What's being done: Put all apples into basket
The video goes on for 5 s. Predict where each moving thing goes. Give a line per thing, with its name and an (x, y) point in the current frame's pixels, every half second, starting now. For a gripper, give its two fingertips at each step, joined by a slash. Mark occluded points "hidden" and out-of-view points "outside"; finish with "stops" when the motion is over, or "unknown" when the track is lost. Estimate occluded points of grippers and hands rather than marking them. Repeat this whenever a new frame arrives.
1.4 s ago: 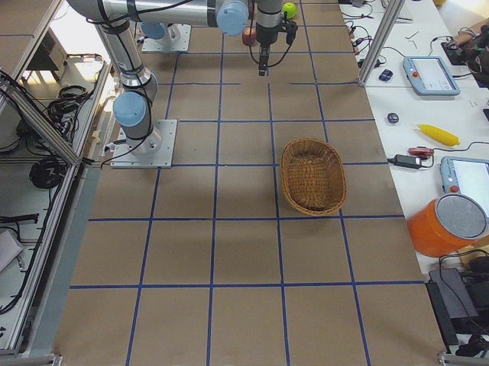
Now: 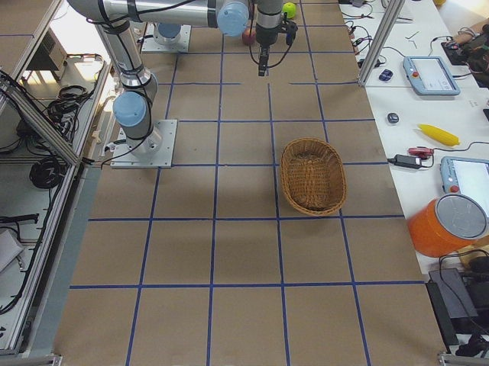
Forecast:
robot's left gripper: outside outside (256, 1)/(250, 8) (253, 7)/(247, 13) (252, 6)/(248, 12) (264, 0)/(263, 8) (270, 22)/(270, 30) (273, 58)/(271, 65) (272, 74)/(272, 81) (271, 65)/(271, 74) (269, 40)/(270, 49)
robot's right gripper: (263, 60)/(261, 76) (263, 60)/(261, 76) (263, 60)/(261, 76) (263, 61)/(261, 77) (263, 61)/(261, 77) (263, 61)/(261, 77) (263, 63)/(261, 78) (269, 64)/(267, 80) (271, 70)/(269, 86) (276, 77)/(275, 93) (279, 67)/(281, 82)

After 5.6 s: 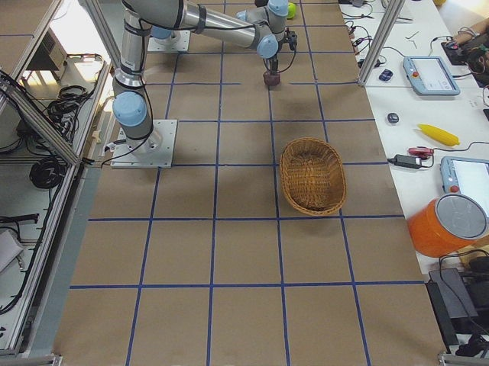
dark red apple: (271, 78) (274, 77) (277, 77) (280, 81) (292, 116) (304, 151) (313, 180) (310, 189) (307, 198) stops
robot's left gripper: (256, 17)/(254, 28) (251, 24)/(250, 34) (249, 29)/(247, 38) (250, 31)/(249, 40) (259, 36)/(261, 43) (263, 62)/(268, 68) (262, 73)/(267, 82) (273, 53)/(279, 61) (275, 15)/(280, 22) outside outside/(287, 2)
robot's right gripper: (270, 60)/(272, 74) (270, 65)/(273, 79) (273, 72)/(275, 86) (284, 72)/(286, 83) (308, 96)/(311, 108) (317, 149)/(320, 163) (314, 181)/(318, 196) (312, 189)/(316, 207) (312, 165)/(318, 183) (300, 100)/(307, 115) (277, 58)/(279, 71)

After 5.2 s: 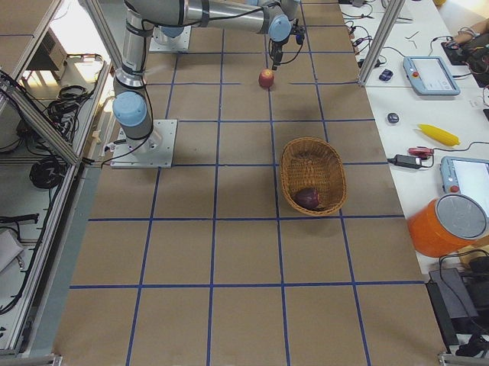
red-yellow apple: (266, 79) (266, 79) (266, 79) (282, 84) (298, 89) (312, 97) (310, 129) (309, 160) (308, 175) stops
green apple: hidden hidden (289, 11) (288, 11) (287, 11) (286, 14) (277, 38) (268, 63) (264, 77) stops
robot's left gripper: outside/(288, 4) outside/(289, 8) (290, 2)/(289, 11) (290, 4)/(289, 12) (290, 5)/(289, 12) (285, 7)/(285, 14) (275, 24)/(279, 32) (266, 58)/(271, 67) (261, 73)/(266, 82) (266, 59)/(271, 69) (261, 19)/(262, 29)
robot's right gripper: (273, 57)/(274, 70) (269, 63)/(269, 76) (267, 70)/(267, 83) (267, 74)/(267, 85) (284, 72)/(283, 83) (316, 96)/(316, 109) (319, 145)/(321, 160) (313, 166)/(315, 182) (307, 167)/(309, 184) (311, 157)/(314, 176) (310, 111)/(314, 128)

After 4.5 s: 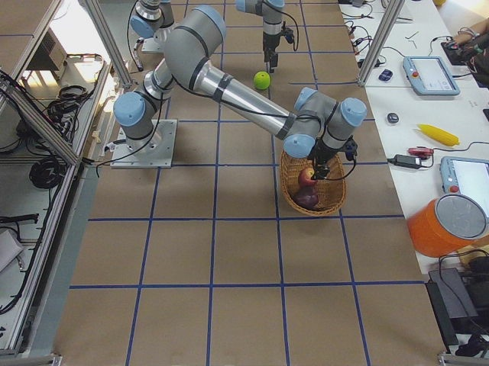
green apple: (262, 80) (262, 80) (262, 80) (262, 80) (262, 80) (263, 80) (274, 75) (288, 92) (305, 120) (314, 141) (310, 148)
robot's left gripper: (266, 62)/(271, 72) (262, 22)/(264, 33) outside outside outside stops
robot's right gripper: (310, 160)/(313, 179) (310, 117)/(314, 134) (291, 68)/(291, 82) (273, 65)/(271, 78) (264, 71)/(262, 83) (260, 74)/(259, 86) (267, 72)/(265, 82) (301, 74)/(295, 86) (316, 113)/(312, 126) (309, 138)/(308, 152) (306, 146)/(305, 160)

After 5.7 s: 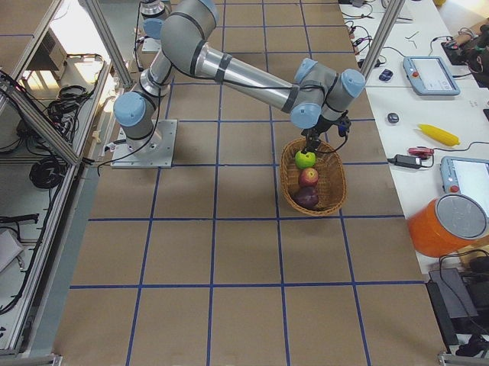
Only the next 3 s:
robot's right gripper: (303, 137)/(303, 154) (287, 91)/(288, 108) (266, 70)/(264, 86) (256, 63)/(254, 78) (254, 58)/(252, 73) (250, 47)/(248, 62) (248, 45)/(248, 62)

